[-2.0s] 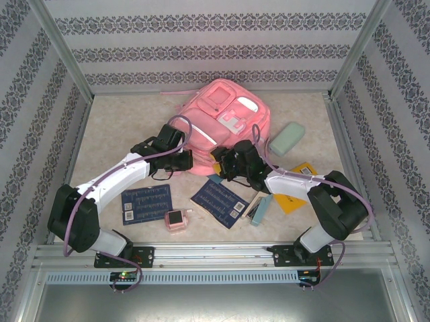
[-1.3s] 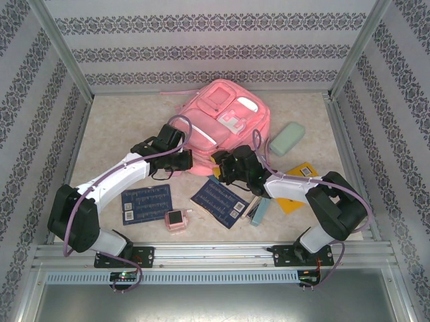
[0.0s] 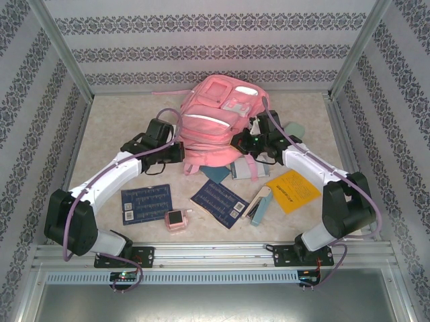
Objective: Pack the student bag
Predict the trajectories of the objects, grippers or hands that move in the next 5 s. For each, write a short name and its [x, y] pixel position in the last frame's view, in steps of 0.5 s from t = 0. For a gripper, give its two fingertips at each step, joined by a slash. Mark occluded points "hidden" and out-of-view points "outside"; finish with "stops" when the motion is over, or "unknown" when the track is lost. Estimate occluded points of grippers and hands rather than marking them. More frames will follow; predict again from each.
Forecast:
pink backpack: [220, 121] [193, 123] [199, 127] [202, 128] [203, 128] [203, 128] [203, 128] [203, 128] [203, 128] [202, 128] [206, 123]
robot's left gripper: [182, 153]/[182, 153] [169, 159]/[169, 159] [183, 169]/[183, 169] [196, 165]/[197, 165] [203, 165]/[204, 165] [203, 164]/[203, 164] [200, 167]/[200, 167] [200, 167]/[200, 167] [199, 167]/[199, 167] [198, 166]/[198, 166] [192, 164]/[192, 164]
robot's right gripper: [231, 143]/[231, 144] [209, 138]/[209, 138] [233, 134]/[235, 134] [234, 140]/[240, 145] [211, 149]/[215, 157] [216, 154]/[216, 154] [230, 146]/[233, 151] [210, 148]/[216, 160] [206, 153]/[212, 164] [209, 162]/[209, 162] [221, 152]/[222, 152]

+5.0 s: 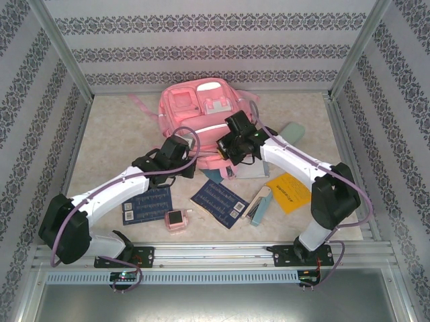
pink backpack: [206, 123] [205, 117] [207, 113] [198, 125] [207, 122] [208, 122] [208, 120] [205, 120] [196, 125] stops
robot's left gripper: [192, 164]/[192, 164] [186, 153]/[186, 153] [187, 147]/[187, 147] [175, 157]/[175, 157] [204, 153]/[204, 153] [205, 156]/[205, 156] [194, 153]/[194, 153] [177, 145]/[177, 145] [158, 154]/[165, 152] [155, 157]/[166, 156] [163, 154]/[175, 154]
robot's right gripper: [221, 152]/[221, 152] [228, 142]/[229, 143] [230, 138]/[230, 138] [237, 134]/[243, 141] [229, 144]/[234, 154] [222, 146]/[223, 148] [228, 145]/[228, 145] [230, 143]/[231, 144] [219, 155]/[219, 155] [216, 158]/[228, 158] [208, 182]/[217, 171]

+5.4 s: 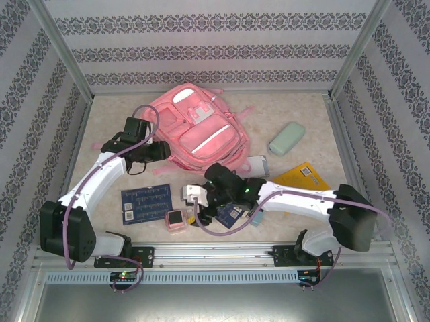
pink backpack: [197, 129] [197, 129] [197, 129] [197, 129] [196, 129] [196, 129] [196, 129] [191, 133] [186, 131] [187, 131] [185, 127]
pink pencil sharpener: [176, 220] [176, 220] [176, 220] [205, 198] [234, 176] [256, 158] [254, 158] [254, 152] [225, 138] hidden hidden
robot's left gripper: [155, 154]/[167, 151] [158, 153]/[169, 150] [158, 153]/[170, 150] [172, 144]/[183, 143] [202, 134]/[213, 135] [214, 138]/[220, 139] [216, 142]/[217, 142] [204, 118]/[205, 118] [194, 101]/[194, 101] [198, 98]/[198, 98] [191, 91]/[191, 91]
robot's right gripper: [188, 219]/[188, 199] [177, 229]/[174, 209] [177, 228]/[175, 215] [195, 184]/[200, 171] [246, 152]/[259, 148] [251, 160]/[263, 158] [249, 159]/[260, 157] [249, 153]/[261, 153] [223, 131]/[231, 136] [190, 120]/[193, 128] [175, 122]/[185, 135]

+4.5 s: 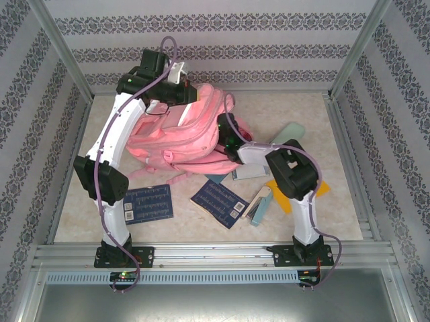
pink backpack: [187, 131] [185, 127] [183, 126] [180, 133] [180, 135] [180, 135] [179, 135] [178, 134] [177, 134] [176, 135] [172, 136]
robot's left gripper: [198, 98]/[198, 98] [191, 91]/[191, 91] [188, 96]/[188, 96] [189, 107]/[189, 107] [184, 117]/[194, 115] [191, 129]/[204, 132] [196, 133]/[209, 138] [203, 137]/[203, 137] [200, 142]/[200, 142] [198, 145]/[198, 145] [197, 146]/[197, 147]
robot's right gripper: [189, 120]/[193, 128] [176, 122]/[185, 135] [206, 119]/[214, 131] [211, 117]/[219, 126] [208, 117]/[210, 123] [208, 116]/[209, 121] [208, 116]/[209, 121] [209, 121]/[210, 124] [232, 124]/[234, 126] [227, 123]/[230, 134] [214, 104]/[213, 115]

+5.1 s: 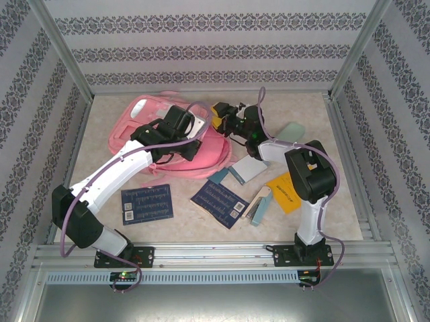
pink backpack: [171, 136] [171, 136] [171, 136] [171, 137] [172, 137] [175, 137] [180, 139] [186, 140] stops
light blue stapler: [258, 206] [258, 206] [258, 206] [258, 206] [258, 206] [258, 206] [258, 206] [258, 206] [258, 206] [257, 200] [239, 170]
robot's left gripper: [195, 146]/[195, 146] [193, 143]/[193, 143] [191, 142]/[195, 144] [189, 128]/[204, 137] [200, 138]/[200, 138] [192, 123]/[193, 123] [198, 126]/[198, 126] [200, 130]/[201, 130] [201, 130]/[201, 130] [200, 129]/[200, 129] [195, 122]/[195, 122]
robot's right gripper: [211, 107]/[210, 117] [209, 113]/[211, 127] [206, 114]/[206, 117] [208, 118]/[208, 119] [210, 118]/[210, 120] [222, 110]/[231, 122] [252, 158]/[273, 166] [252, 196]/[274, 210] [251, 202]/[265, 213] [257, 201]/[267, 210] [234, 158]/[244, 165]

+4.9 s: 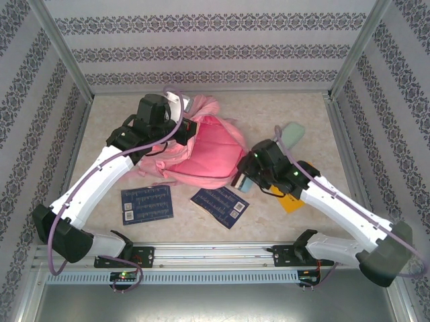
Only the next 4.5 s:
pink backpack: [187, 143] [188, 138] [187, 137] [189, 136] [189, 136] [189, 135] [190, 137] [192, 140] [196, 143] [205, 150]
light blue stapler: [247, 174] [204, 154] hidden hidden hidden hidden hidden hidden hidden hidden
green pencil case: [287, 138] [287, 138] [287, 138] [287, 138] [286, 138] [286, 138] [286, 137] [286, 133] [281, 135] [256, 155]
robot's left gripper: [196, 125]/[196, 125] [196, 119]/[197, 120] [192, 115]/[193, 115] [197, 114]/[197, 114] [198, 115]/[198, 115] [198, 115]/[199, 115] [198, 115]/[199, 115] [200, 116]/[200, 116] [216, 129]/[216, 129] [222, 136]/[222, 136]
robot's right gripper: [242, 167]/[252, 175] [194, 137]/[203, 143] [173, 128]/[189, 139] [221, 134]/[244, 137] [279, 141]/[297, 156] [274, 129]/[290, 144] [278, 132]/[294, 146] [279, 138]/[290, 150] [272, 124]/[286, 135] [247, 157]/[258, 164]

